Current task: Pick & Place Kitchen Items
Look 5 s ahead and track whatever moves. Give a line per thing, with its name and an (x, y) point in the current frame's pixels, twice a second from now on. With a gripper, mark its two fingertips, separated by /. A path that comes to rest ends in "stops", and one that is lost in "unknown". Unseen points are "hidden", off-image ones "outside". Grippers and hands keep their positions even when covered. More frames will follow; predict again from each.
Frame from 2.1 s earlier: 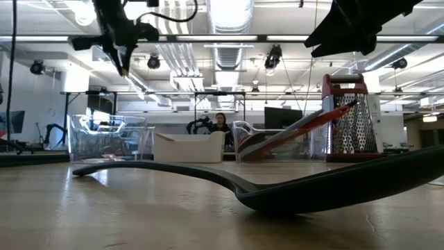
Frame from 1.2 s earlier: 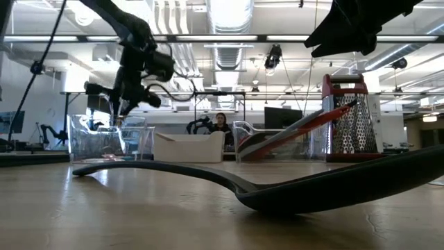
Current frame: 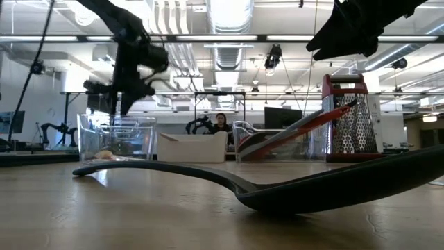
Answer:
black serving spoon: (277, 181) (277, 181) (277, 181) (277, 181) (277, 181) (277, 181) (277, 181) (277, 181) (277, 181) (272, 178) (247, 162)
small wooden utensil: (105, 155) (105, 155) (108, 155) (112, 155) stops
robot's left gripper: (120, 117)/(111, 117) (125, 83)/(123, 80) (80, 126)/(79, 127) (92, 131)/(89, 134) (83, 127)/(80, 129) (113, 104)/(106, 100) (132, 104)/(119, 104) (132, 145)/(109, 147) (135, 166)/(103, 170) (127, 174)/(110, 176) (144, 159)/(133, 163)

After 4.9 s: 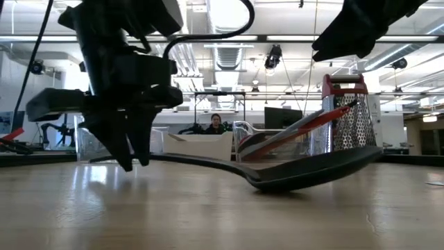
black serving spoon: (251, 169) (232, 136) (214, 111) (245, 71) (276, 30) (289, 13) (290, 11) (292, 13) (296, 32) (300, 50) (300, 82)
robot's left gripper: (141, 162)/(129, 166) (167, 155)/(163, 157) (170, 141)/(168, 140) (226, 59)/(227, 55) (285, 31)/(286, 26) (297, 6)/(298, 0) outside (299, 1)/outside (288, 41)/(291, 27) (247, 33)/(249, 19) (211, 16)/(214, 3)
robot's right gripper: (313, 50)/(314, 60) (315, 32)/(311, 43) (316, 25)/(312, 37) (306, 13)/(304, 25) outside/(299, 12) outside/(296, 3) outside outside outside (307, 50)/(308, 51) (320, 94)/(320, 95)

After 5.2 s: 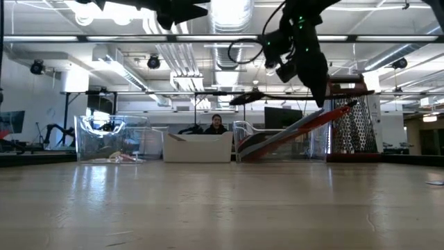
black serving spoon: (300, 98) (310, 110) (307, 118) (303, 120) stops
robot's left gripper: (207, 13)/(210, 1) (206, 18)/(209, 6) (206, 19)/(209, 6) (206, 21)/(209, 8) (206, 22)/(209, 9) (204, 29)/(207, 17) (202, 39)/(204, 26) (198, 48)/(198, 34) stops
robot's right gripper: (320, 105)/(321, 105) (331, 114)/(332, 114) (330, 113)/(332, 114) (317, 102)/(320, 103) (309, 40)/(310, 47) outside outside outside outside outside outside

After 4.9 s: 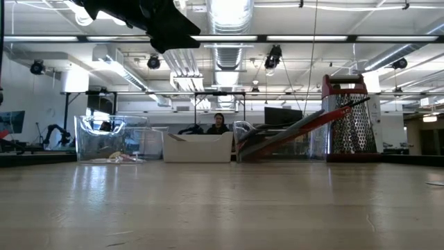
wooden-handled spatula: hidden (427, 217) (405, 132) (384, 80) (366, 80) (347, 79) (336, 70) (330, 62) (330, 62) (320, 63) (266, 78)
robot's left gripper: (199, 46)/(199, 34) (199, 46)/(199, 33) (199, 46)/(199, 34) (198, 48)/(196, 31) (221, 59)/(218, 50) (255, 75)/(254, 68) (271, 90)/(273, 86) (273, 91)/(274, 88) (273, 88)/(273, 88) (264, 92)/(265, 92) (233, 96)/(234, 97)
robot's right gripper: outside outside outside outside (422, 85)/(416, 86) (386, 76)/(382, 77) (373, 74)/(370, 74) (361, 64)/(358, 65) (361, 64)/(358, 65) (360, 57)/(351, 61) (341, 48)/(335, 51)

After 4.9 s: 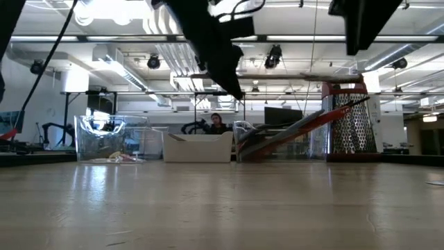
wooden-handled spatula: (277, 77) (221, 82) (160, 62) (150, 85) (141, 108) (140, 125) (141, 135) stops
robot's left gripper: (238, 94)/(239, 95) (199, 97)/(200, 98) (155, 82)/(157, 81) (137, 105)/(139, 105) (134, 127)/(137, 127) (130, 144)/(133, 144) (130, 145)/(138, 144) (134, 136)/(142, 135) (154, 99)/(161, 95) (167, 62)/(169, 58) (172, 66)/(174, 62)
robot's right gripper: (356, 53)/(348, 57) (312, 22)/(313, 23) (319, 38)/(320, 37) (315, 38)/(316, 37) (314, 38)/(315, 37) (314, 38)/(315, 37) (314, 38)/(315, 37) (315, 38)/(316, 37) (320, 41)/(320, 40) (374, 37)/(369, 40) outside

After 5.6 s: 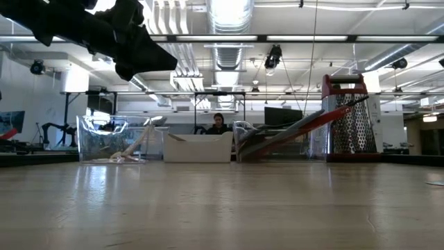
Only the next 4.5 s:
silver metal knife: (437, 183) hidden hidden hidden hidden hidden (343, 69) (333, 55) (312, 36) (306, 22)
robot's left gripper: (175, 67)/(177, 63) (175, 67)/(177, 63) (176, 64)/(178, 60) (176, 64)/(178, 60) (176, 64)/(178, 60) (176, 65)/(178, 61) (176, 72)/(177, 68) (194, 65)/(195, 60) (245, 41)/(247, 33) (284, 23)/(287, 11)
robot's right gripper: outside outside outside outside outside outside (417, 128)/(415, 128) (339, 72)/(339, 73) (315, 50)/(315, 50) (306, 32)/(306, 33)

